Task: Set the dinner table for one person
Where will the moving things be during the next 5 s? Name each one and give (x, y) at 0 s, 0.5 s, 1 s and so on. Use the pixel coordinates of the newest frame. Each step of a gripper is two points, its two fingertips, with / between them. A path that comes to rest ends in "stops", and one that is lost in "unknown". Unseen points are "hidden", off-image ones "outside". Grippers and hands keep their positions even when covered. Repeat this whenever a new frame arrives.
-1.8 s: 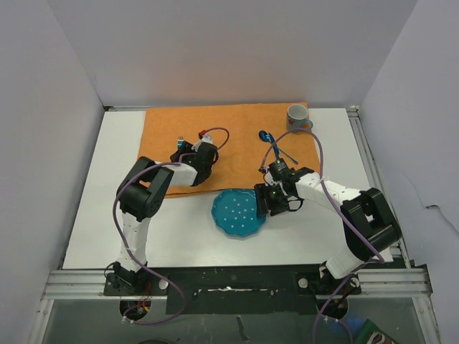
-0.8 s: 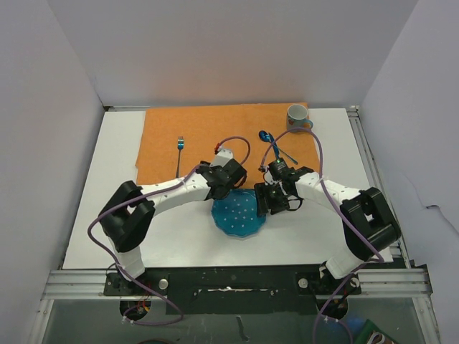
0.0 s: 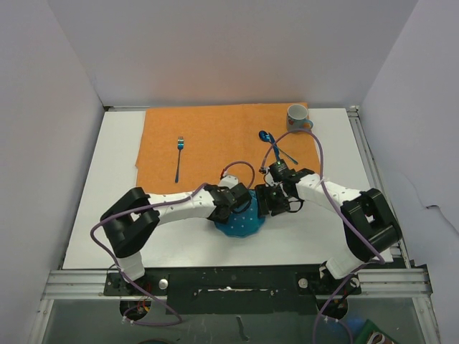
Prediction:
blue polka-dot plate: (239, 213) (240, 216) (238, 219) (238, 219) (240, 204) (243, 186) (242, 177) stops
robot's left gripper: (208, 214)/(217, 217) (213, 214)/(215, 215) (229, 214)/(231, 214) (231, 214)/(232, 215) (228, 215)/(229, 215) (226, 217)/(228, 218) (220, 212)/(222, 213) (218, 213)/(219, 213) (216, 199)/(218, 199) (215, 182)/(221, 183) (214, 176)/(220, 177)
robot's right gripper: (259, 217)/(271, 215) (264, 216)/(266, 216) (258, 202)/(260, 201) (258, 199)/(260, 198) (253, 182)/(255, 181) (258, 168)/(260, 167) (255, 151)/(257, 150) (250, 160)/(259, 158) (249, 166)/(259, 163) (256, 186)/(267, 183) (257, 190)/(268, 187)

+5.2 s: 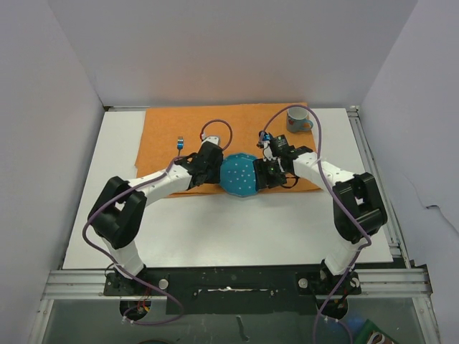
blue polka-dot plate: (242, 175) (242, 175) (242, 175) (243, 175) (243, 175) (244, 175) (244, 175) (243, 175) (240, 171) (237, 164) (234, 160)
robot's left gripper: (211, 177)/(216, 177) (206, 179)/(212, 179) (210, 180)/(215, 180) (212, 181)/(218, 180) (220, 180)/(225, 180) (223, 179)/(228, 178) (215, 180)/(222, 180) (217, 184)/(223, 184) (218, 181)/(220, 181) (215, 173)/(218, 172) (211, 163)/(213, 162)
robot's right gripper: (257, 189)/(268, 187) (256, 191)/(267, 189) (255, 192)/(266, 189) (255, 192)/(265, 190) (255, 191)/(265, 189) (255, 192)/(265, 190) (255, 192)/(266, 190) (259, 188)/(262, 188) (257, 185)/(260, 185) (255, 177)/(257, 177) (246, 171)/(248, 171)

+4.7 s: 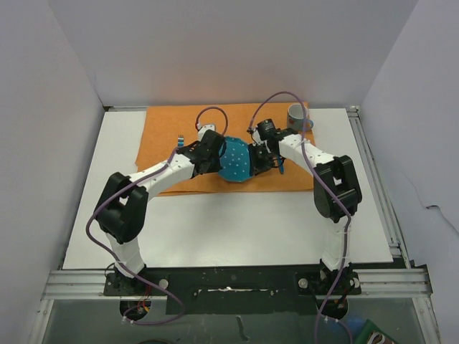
blue polka-dot plate: (235, 159) (233, 160) (231, 161) (230, 161) (230, 161) (230, 161) (230, 161) (233, 165) (236, 169) (241, 175) (242, 177)
orange cloth placemat: (229, 149) (229, 149) (229, 149) (229, 149) (229, 149) (229, 149) (229, 149) (229, 153) (229, 158) (230, 165) (230, 167)
blue fork: (179, 158) (179, 158) (179, 158) (179, 158) (179, 158) (179, 158) (179, 158) (179, 164) (182, 171) (186, 181) (186, 183)
robot's left gripper: (213, 167)/(215, 167) (208, 164)/(210, 164) (207, 165)/(210, 165) (196, 156)/(200, 156) (199, 161)/(202, 160) (200, 159)/(204, 159) (193, 173)/(196, 172) (194, 175)/(196, 174) (206, 193)/(208, 193) (209, 198)/(211, 198) (205, 202)/(207, 202)
robot's right gripper: (251, 174)/(254, 174) (243, 169)/(244, 168) (237, 170)/(245, 168) (235, 164)/(244, 160) (249, 169)/(259, 166) (252, 175)/(259, 173) (254, 179)/(256, 179) (255, 195)/(257, 194) (264, 204)/(266, 204) (270, 189)/(273, 189) (287, 184)/(288, 184)

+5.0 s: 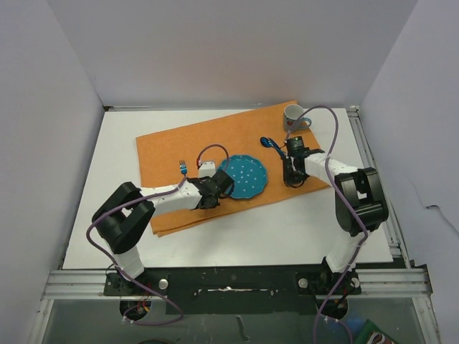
blue polka-dot plate: (242, 177) (240, 179) (238, 186) (237, 191) stops
orange cloth placemat: (230, 167) (230, 168) (233, 173) (235, 177) stops
blue spoon: (282, 150) (281, 154) (285, 167) (288, 176) stops
blue knife: (283, 158) (281, 161) hidden hidden (285, 184) stops
grey mug with blue handle: (294, 118) (295, 122) (303, 135) (310, 145) stops
robot's left gripper: (204, 203)/(207, 202) (201, 204)/(204, 204) (198, 205)/(200, 205) (192, 193)/(195, 193) (184, 178)/(189, 178) (193, 182)/(198, 181) (200, 186)/(205, 185) (201, 188)/(206, 187) (202, 191)/(207, 190) stops
robot's right gripper: (287, 184)/(288, 183) (283, 189)/(284, 189) (272, 208)/(273, 208) (285, 204)/(289, 204) (279, 187)/(285, 186) (267, 188)/(274, 187) (264, 193)/(271, 191) (264, 195)/(274, 193) (261, 192)/(271, 190) (256, 192)/(266, 190) (258, 191)/(260, 190)

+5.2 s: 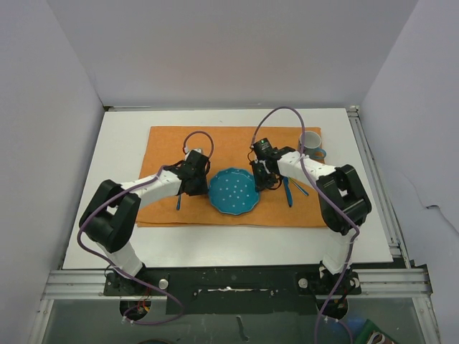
blue polka-dot plate: (234, 191) (232, 190) (231, 188) (229, 184) (228, 180) stops
robot's left gripper: (201, 192)/(206, 192) (200, 192)/(205, 192) (199, 189)/(204, 188) (198, 190)/(202, 190) (198, 190)/(202, 189) (200, 190)/(204, 190) (199, 189)/(203, 188) (188, 180)/(192, 180) (184, 174)/(189, 174) stops
robot's right gripper: (257, 190)/(259, 189) (254, 185)/(257, 184) (250, 180)/(253, 179) (243, 169)/(246, 168) (235, 160)/(238, 159) (225, 160)/(236, 156) (224, 151)/(240, 145) (257, 167)/(275, 163) (282, 181)/(301, 180) (284, 182)/(302, 182) (288, 188)/(291, 188)

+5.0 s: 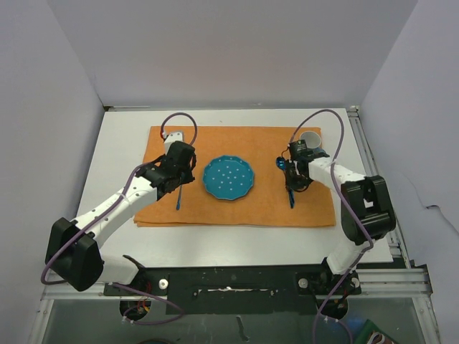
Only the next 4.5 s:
blue spoon: (285, 181) (283, 183) (276, 186) (268, 181) (270, 180) stops
robot's right gripper: (288, 189)/(290, 189) (285, 189)/(287, 189) (275, 193)/(277, 193) (267, 188)/(269, 188) (267, 188)/(269, 188) (261, 186)/(275, 186) (274, 179)/(287, 179) (285, 192)/(294, 192) (288, 190)/(290, 190) (285, 189)/(295, 189)

